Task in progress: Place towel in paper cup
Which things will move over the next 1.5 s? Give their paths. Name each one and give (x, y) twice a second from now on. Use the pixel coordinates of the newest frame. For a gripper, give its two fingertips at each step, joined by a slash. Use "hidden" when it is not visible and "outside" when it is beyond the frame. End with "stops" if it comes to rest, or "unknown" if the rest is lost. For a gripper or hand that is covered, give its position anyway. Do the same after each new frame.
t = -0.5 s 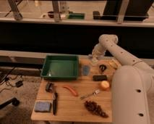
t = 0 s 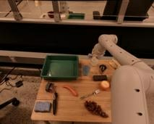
robot's right gripper: (92, 56)/(92, 56) (91, 56)/(91, 55) (92, 56)/(91, 54) (93, 60)/(90, 51)

